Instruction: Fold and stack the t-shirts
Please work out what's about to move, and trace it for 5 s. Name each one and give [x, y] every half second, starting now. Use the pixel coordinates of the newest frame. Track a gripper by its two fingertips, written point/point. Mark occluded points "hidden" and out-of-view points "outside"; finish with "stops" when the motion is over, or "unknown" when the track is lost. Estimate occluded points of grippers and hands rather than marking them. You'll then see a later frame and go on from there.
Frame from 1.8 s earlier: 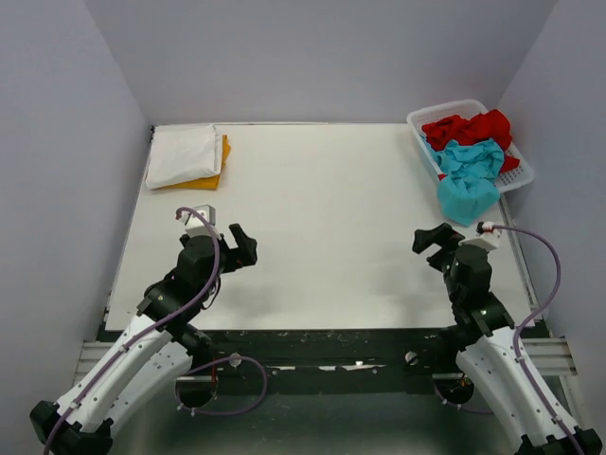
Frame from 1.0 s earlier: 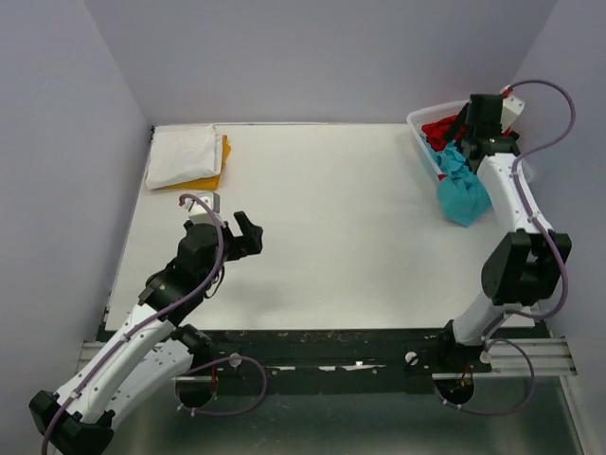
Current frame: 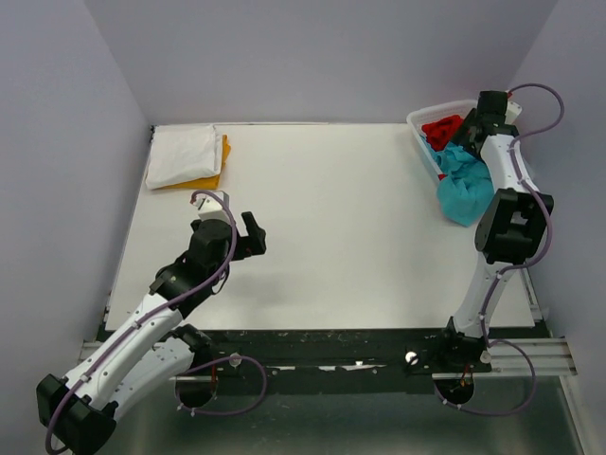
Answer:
teal t-shirt: [467, 179] [467, 180] [467, 177] [470, 136] [397, 168] [341, 206] [325, 237] [325, 236] [325, 236] [324, 236] [317, 233]
robot's left gripper: [229, 235]/[262, 231] [230, 237]/[263, 233] [230, 237]/[263, 233] [228, 233]/[261, 228] [224, 237]/[257, 230] [229, 256]/[260, 248] [247, 271]/[276, 264] [255, 267]/[283, 258] [276, 252]/[287, 248] [287, 260]/[287, 260] [278, 253]/[279, 253]
robot's right gripper: [460, 145]/[484, 161] [467, 167]/[475, 172] [483, 140]/[483, 141] [494, 73]/[494, 73] [431, 52]/[431, 52] [334, 175]/[334, 175] [327, 187]/[356, 191] [358, 253]/[388, 257] [357, 262]/[385, 268] [356, 261]/[374, 267] [361, 255]/[361, 255]

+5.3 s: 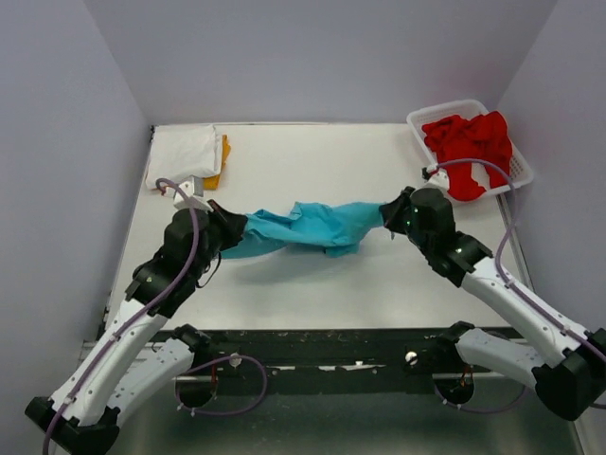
teal t-shirt: [305, 227] [302, 209] [300, 144] [309, 144] [322, 185] [324, 207] stops
robot's left gripper: [244, 217]/[244, 216] [198, 181]/[199, 180] [215, 95]/[215, 95] [208, 94]/[209, 94] [257, 237]/[267, 237] [250, 248]/[280, 242] [258, 269]/[286, 260] [266, 257]/[293, 247] [260, 258]/[289, 248] [252, 260]/[281, 250] [275, 247]/[302, 238]
robot's right gripper: [383, 207]/[383, 207] [425, 141]/[425, 141] [403, 75]/[404, 75] [426, 79]/[426, 79] [404, 227]/[405, 227] [418, 218]/[446, 229] [396, 252]/[423, 262] [396, 259]/[398, 260] [389, 229]/[396, 232] [379, 239]/[400, 246] [347, 226]/[367, 229]

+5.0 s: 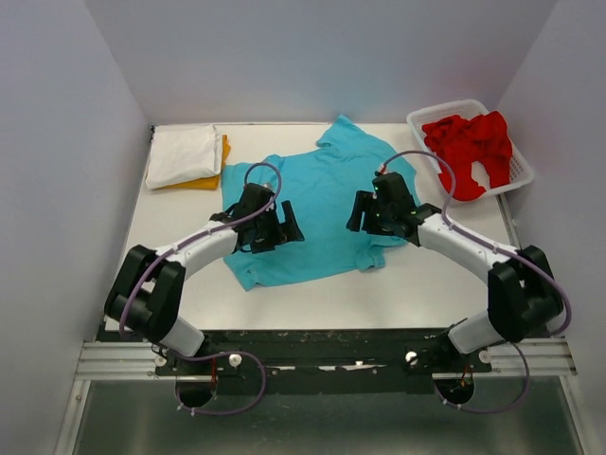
robot's left gripper: [275, 247]/[302, 238] [273, 254]/[300, 244] [266, 263]/[294, 254] [226, 284]/[252, 267] [243, 267]/[243, 266] [263, 242]/[282, 238] [257, 249]/[273, 245] [266, 251]/[273, 248] [263, 253]/[272, 249] [266, 253]/[272, 251] [271, 245]/[272, 245]
robot's right gripper: [347, 226]/[367, 229] [384, 260]/[406, 268] [384, 248]/[413, 259] [358, 243]/[386, 249] [365, 246]/[393, 253] [371, 252]/[400, 259] [373, 256]/[403, 263] stops

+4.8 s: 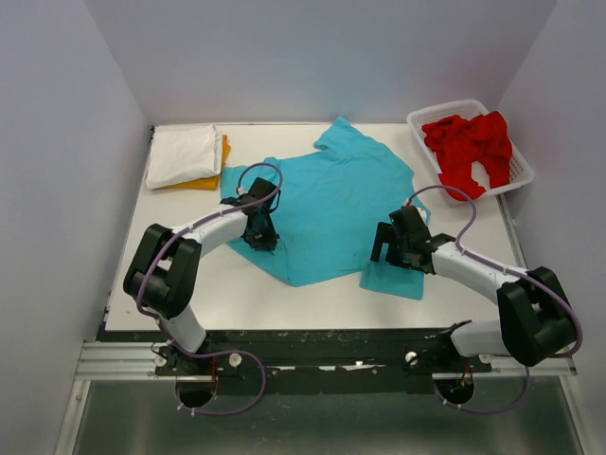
teal t-shirt: [329, 209] [329, 209] [325, 225] [324, 227] [324, 227] [325, 229] [329, 235] [333, 242] [335, 240] [336, 237] [333, 222]
robot's left gripper: [269, 248]/[272, 247] [267, 252]/[267, 252] [228, 311]/[229, 310] [225, 286]/[256, 269] [248, 274]/[277, 261] [236, 268]/[265, 254] [248, 258]/[274, 243] [237, 266]/[265, 251] [248, 243]/[275, 229] [257, 229]/[284, 217] [254, 212]/[280, 200]
robot's right gripper: [374, 256]/[404, 263] [374, 256]/[404, 263] [380, 268]/[412, 274] [379, 256]/[410, 265] [379, 283]/[407, 299] [368, 272]/[395, 285] [355, 284]/[380, 295] [364, 288]/[392, 298] [353, 219]/[380, 231] [360, 214]/[385, 228] [358, 190]/[380, 206]

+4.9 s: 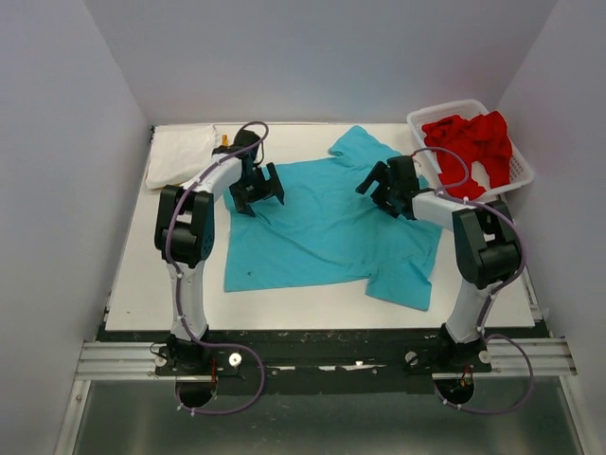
teal t-shirt: [333, 222] [333, 222] [332, 222] [332, 222] [332, 222] [332, 222] [332, 223] [331, 224] [328, 225] [326, 214] [330, 206]
robot's left gripper: [254, 214]/[281, 202] [243, 221]/[272, 209] [221, 291]/[248, 274] [238, 279]/[239, 277] [236, 278]/[236, 277] [231, 281]/[232, 280] [234, 282]/[234, 282] [233, 285]/[234, 285] [238, 288]/[238, 288] [235, 260]/[235, 260] [226, 243]/[227, 243]
robot's right gripper: [358, 191]/[380, 207] [373, 187]/[397, 202] [394, 215]/[419, 231] [396, 224]/[421, 241] [401, 239]/[428, 256] [401, 279]/[426, 297] [409, 299]/[410, 299] [404, 306]/[405, 306] [389, 278]/[389, 278] [388, 215]/[388, 215] [392, 192]/[392, 192]

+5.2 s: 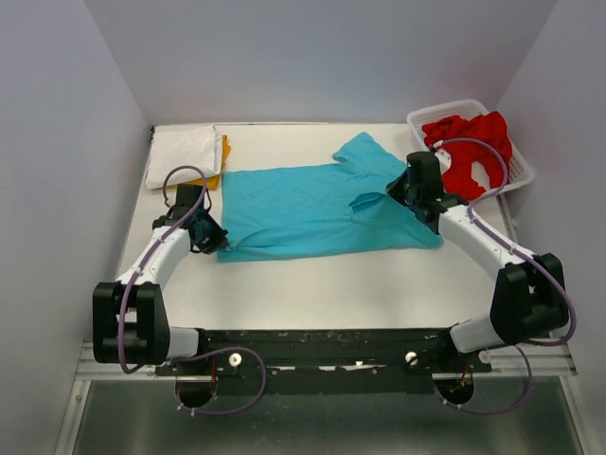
teal t-shirt: [330, 205] [330, 205] [334, 212] [339, 219] [349, 239] [350, 245] [352, 250] stops
robot's left gripper: [225, 243]/[226, 242] [203, 239]/[226, 216] [237, 234]/[262, 216] [247, 249]/[272, 233] [261, 277]/[286, 263] [258, 295]/[285, 281] [243, 267]/[271, 253] [231, 270]/[258, 253] [230, 270]/[257, 253] [230, 257]/[256, 240] [233, 220]/[255, 201]
robot's right gripper: [391, 186]/[391, 186] [386, 165]/[402, 182] [368, 187]/[393, 201] [373, 220]/[397, 234] [399, 255]/[420, 278] [419, 258]/[441, 284] [375, 245]/[402, 254] [380, 248]/[391, 251] [382, 244]/[386, 245] [366, 245]/[375, 244] [359, 227]/[390, 227]

